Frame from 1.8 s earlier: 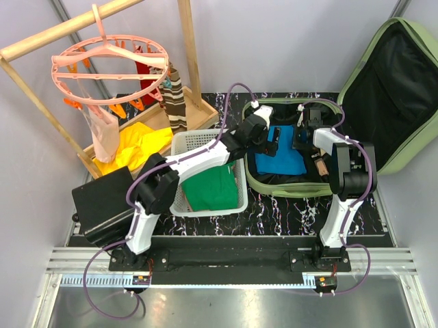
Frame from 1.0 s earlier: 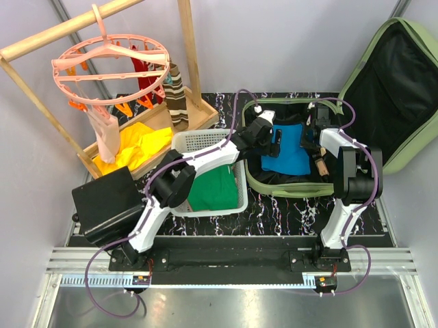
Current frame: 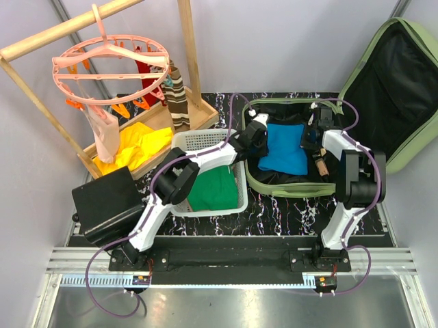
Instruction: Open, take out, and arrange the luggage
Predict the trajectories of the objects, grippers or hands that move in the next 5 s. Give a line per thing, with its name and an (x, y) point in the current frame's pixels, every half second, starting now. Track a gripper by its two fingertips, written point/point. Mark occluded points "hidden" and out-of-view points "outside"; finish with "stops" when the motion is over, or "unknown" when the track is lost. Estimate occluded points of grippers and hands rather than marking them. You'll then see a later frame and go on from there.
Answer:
blue folded cloth: (284, 150) (287, 136) (261, 143) (230, 168) (211, 175) (210, 177) stops
robot's left gripper: (267, 150)/(267, 150) (271, 135)/(271, 135) (251, 140)/(251, 140) (212, 172)/(212, 172) (191, 175)/(191, 175) (179, 177)/(197, 178) (187, 168)/(204, 170) (190, 178)/(207, 179) (180, 166)/(203, 167) (156, 169)/(177, 166) (169, 171)/(176, 170)
robot's right gripper: (303, 146)/(303, 146) (306, 132)/(306, 132) (273, 133)/(273, 133) (237, 160)/(237, 160) (226, 168)/(226, 168) (225, 168)/(236, 166) (220, 166)/(224, 164) (221, 178)/(225, 176) (217, 173)/(233, 167) (235, 162)/(252, 158) (236, 162)/(253, 158)

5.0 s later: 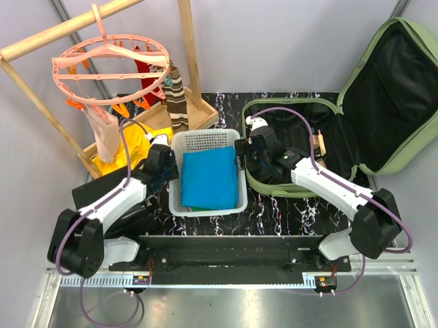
black organizer with pink drawers: (112, 206) (112, 206) (112, 206) (112, 206) (112, 206) (114, 204) (119, 201) (123, 200) (123, 200) (123, 199) (126, 195)
robot's left gripper: (169, 171)/(176, 170) (158, 157)/(181, 155) (152, 175)/(174, 172) (115, 168)/(139, 159) (99, 169)/(125, 159) (99, 172)/(125, 162) (104, 174)/(129, 165) (98, 176)/(123, 164) (68, 188)/(86, 166) (83, 204)/(95, 181) (87, 200)/(98, 177)
robot's right gripper: (236, 162)/(253, 158) (233, 164)/(249, 159) (199, 183)/(213, 171) (154, 207)/(165, 190) (143, 227)/(152, 207) (145, 212)/(156, 195) (156, 196)/(168, 181) (166, 190)/(179, 176) (155, 207)/(167, 191) (153, 204)/(164, 187) (157, 192)/(169, 178)

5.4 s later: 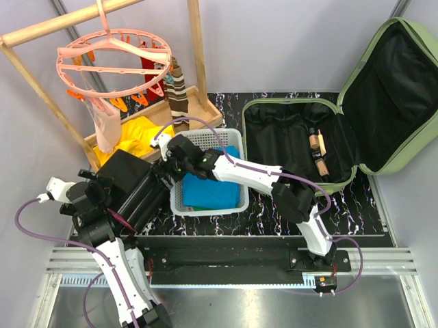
black organizer with pink drawers: (129, 191) (137, 175) (142, 164) (145, 159) (146, 154) (148, 145) (149, 139) stops
pink drawer: (109, 210) (129, 194) (141, 181) (145, 175) (145, 170) (146, 159) (146, 153) stops
wooden clothes rack: (124, 87) (128, 81) (130, 77) (131, 75) (132, 73) (134, 68) (136, 65) stops
pink round clip hanger with garments: (114, 64) (122, 55) (120, 53) (122, 50) (121, 48) (121, 43) stops
yellow cloth: (133, 141) (134, 134) (135, 129) (135, 126) (133, 123) (132, 115) (131, 111) stops
robot's left gripper: (92, 198)/(103, 175) (111, 193)/(123, 173) (126, 184)/(139, 168) (132, 179)/(145, 163) (134, 172)/(151, 159) (137, 162)/(153, 150) (139, 155)/(155, 144) (134, 168)/(154, 160) (133, 162)/(153, 157) (137, 160)/(148, 157) (140, 163)/(146, 161)
robot's right gripper: (160, 183)/(172, 169) (170, 161)/(185, 149) (176, 159)/(192, 147) (185, 165)/(201, 153) (220, 144)/(238, 137) (231, 148)/(249, 142) (234, 150)/(253, 144) (239, 147)/(258, 142) (243, 147)/(263, 143) (250, 146)/(270, 142) (251, 148)/(271, 145)

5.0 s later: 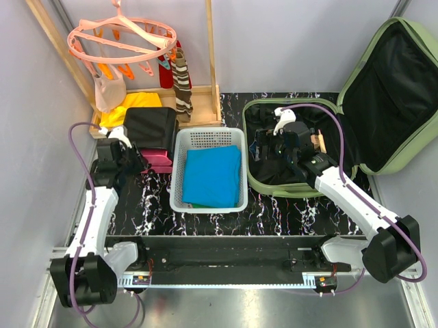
round black compact: hidden hidden hidden hidden hidden hidden (317, 154) (317, 154) (317, 154) (315, 151) (303, 140)
robot's left gripper: (140, 163)/(146, 161) (139, 171)/(146, 169) (136, 175)/(148, 171) (133, 177)/(150, 171) (129, 175)/(151, 169) (128, 146)/(152, 143) (140, 126)/(163, 126) (138, 126)/(163, 127) (141, 127)/(166, 130) stops
robot's right gripper: (251, 148)/(271, 145) (251, 148)/(271, 145) (252, 150)/(272, 147) (253, 149)/(273, 145) (261, 151)/(283, 147) (302, 134)/(325, 138) (314, 143)/(328, 152) (311, 141)/(325, 149) (312, 146)/(325, 156) (313, 148)/(320, 152) (311, 140)/(318, 144)

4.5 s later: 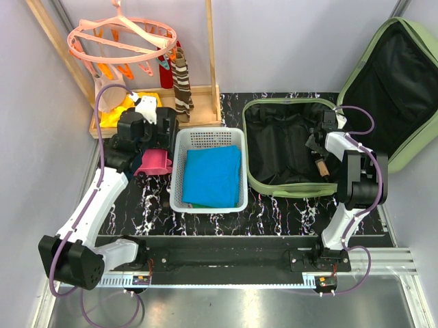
round black compact: (315, 151) (304, 141) (292, 131) (271, 134) (250, 137) (252, 139) (252, 140) (244, 148) hidden hidden (148, 160)
robot's left gripper: (141, 129)/(166, 132) (141, 128)/(166, 132) (157, 128)/(180, 135) (214, 138)/(231, 150) (236, 137)/(252, 149) (246, 135)/(259, 145) (251, 139)/(259, 146) (244, 141)/(252, 148) (158, 138)/(170, 138) (144, 154)/(156, 154) (143, 158)/(155, 158)
robot's right gripper: (312, 147)/(320, 152) (311, 142)/(319, 146) (290, 126)/(296, 129) (252, 127)/(255, 129) (250, 132)/(252, 135) (248, 134)/(250, 137) (249, 136)/(251, 138) (263, 124)/(270, 132) (274, 119)/(282, 126) (273, 122)/(280, 129) (273, 124)/(279, 131)

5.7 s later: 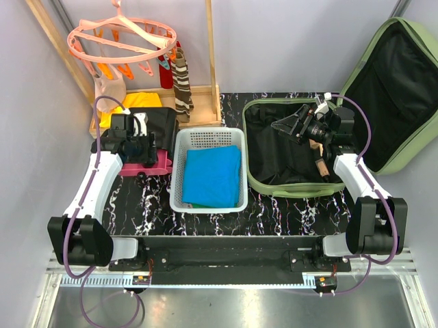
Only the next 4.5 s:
robot's left gripper: (142, 160)/(157, 159) (140, 156)/(158, 156) (140, 151)/(156, 150) (152, 181)/(166, 178) (154, 178)/(167, 175) (153, 171)/(167, 168) (153, 166)/(167, 163) (153, 161)/(167, 157) stops

